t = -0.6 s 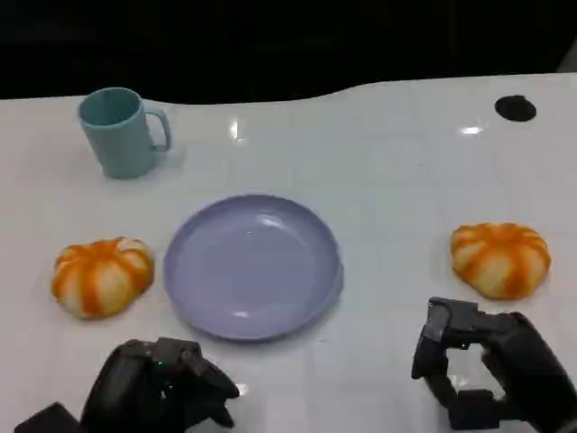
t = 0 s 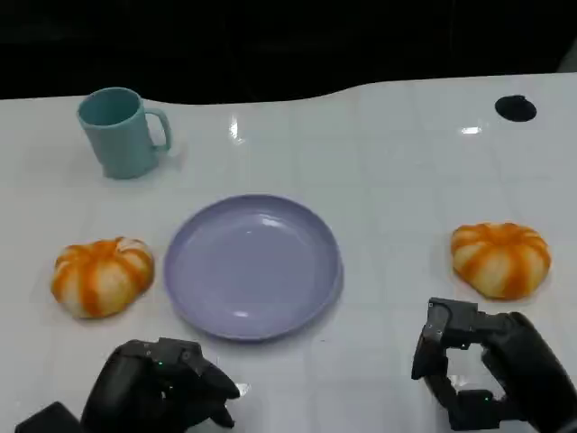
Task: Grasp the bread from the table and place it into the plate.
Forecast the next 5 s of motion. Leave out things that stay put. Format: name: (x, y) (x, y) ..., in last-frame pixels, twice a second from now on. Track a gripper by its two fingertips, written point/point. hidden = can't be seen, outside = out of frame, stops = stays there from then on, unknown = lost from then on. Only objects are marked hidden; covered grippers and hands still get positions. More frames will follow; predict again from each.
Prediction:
orange striped bread bun: (500, 260) (500, 260) (500, 260) (500, 260) (500, 260) (500, 260) (499, 260) (489, 257) (450, 247) (365, 240) (290, 253)
right gripper: (426, 376)/(416, 377) (432, 349)/(416, 328) (437, 321)/(416, 279) (443, 293)/(416, 230) (465, 299)/(437, 235) (486, 304)/(459, 240) (501, 305)/(474, 242) (492, 294)/(466, 241) (458, 288)/(430, 241) (381, 287)/(351, 238) (309, 297)/(276, 250)

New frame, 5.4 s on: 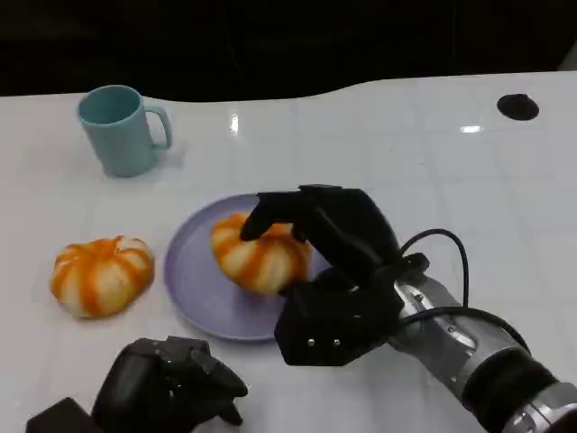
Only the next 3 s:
orange striped bread bun: (261, 253) (237, 254) (235, 283) stops
right gripper: (281, 292)/(243, 238) (272, 282)/(235, 213) (287, 303)/(252, 221) (352, 307)/(323, 230) (407, 342)/(378, 309) (411, 357)/(388, 352) (416, 358)/(395, 358)

